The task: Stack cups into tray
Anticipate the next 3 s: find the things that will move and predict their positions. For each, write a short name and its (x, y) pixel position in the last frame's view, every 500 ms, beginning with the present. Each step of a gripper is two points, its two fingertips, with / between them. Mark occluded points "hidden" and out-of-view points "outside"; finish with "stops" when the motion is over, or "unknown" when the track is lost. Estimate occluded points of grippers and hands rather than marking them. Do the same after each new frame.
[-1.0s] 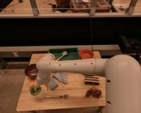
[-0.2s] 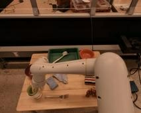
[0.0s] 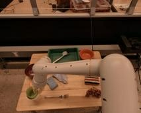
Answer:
green cup: (32, 93) (35, 93) (41, 86) (48, 72) (54, 57) (56, 56) (55, 57)
white paper cup: (33, 94) (36, 97) (42, 90) (48, 76) (54, 61) (55, 59) (55, 60)
robot's right gripper: (38, 92)/(35, 92) (40, 93)/(39, 93) (47, 89)/(46, 89) (56, 76)/(55, 76) (59, 60)/(58, 59) (59, 55)/(55, 52) (63, 63)/(53, 56)

